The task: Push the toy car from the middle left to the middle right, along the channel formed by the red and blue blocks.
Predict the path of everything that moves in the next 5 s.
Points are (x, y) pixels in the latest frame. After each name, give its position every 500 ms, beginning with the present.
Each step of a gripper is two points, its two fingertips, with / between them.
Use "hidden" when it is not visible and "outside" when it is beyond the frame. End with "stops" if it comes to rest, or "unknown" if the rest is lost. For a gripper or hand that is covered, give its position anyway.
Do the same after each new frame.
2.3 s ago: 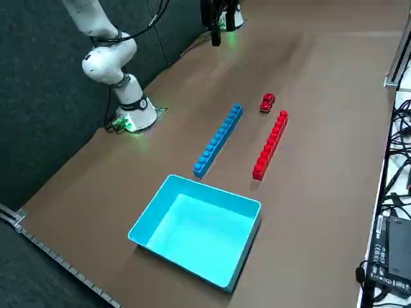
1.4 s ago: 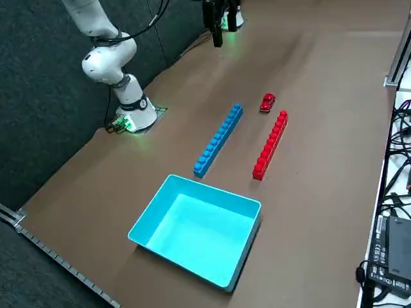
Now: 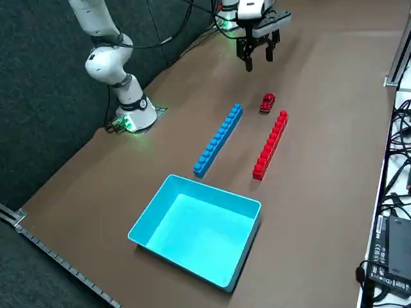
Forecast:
red toy car: (267, 103) (267, 103) (267, 103) (267, 103) (267, 103) (267, 102) (268, 101) (269, 99) (270, 95) (272, 92) (274, 87)
gripper: (249, 71)/(269, 61) (250, 78)/(270, 72) (257, 90)/(275, 89) (260, 95)/(273, 95) (262, 97)/(274, 98) (262, 101)/(274, 101) (263, 100)/(272, 100) (264, 97)/(273, 98) (265, 94)/(274, 95) (268, 89)/(276, 90) (270, 86)/(278, 86)

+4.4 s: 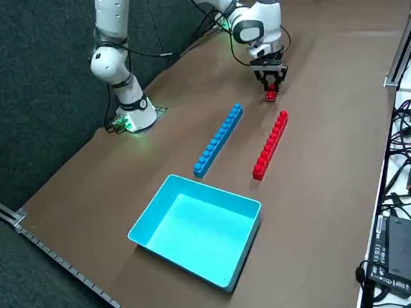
red toy car: (272, 92) (274, 88) (275, 84) (277, 80) (277, 81) (268, 106) (253, 142) (239, 179) (235, 187) (234, 189) (232, 190)
gripper: (267, 90)/(276, 90) (270, 86)/(278, 86) (271, 84)/(279, 84) (274, 78)/(282, 78) (274, 78)/(288, 78) (276, 70)/(295, 69) (278, 68)/(297, 67) (277, 65)/(297, 63) (276, 61)/(297, 57) (271, 61)/(292, 54) (259, 64)/(277, 53)

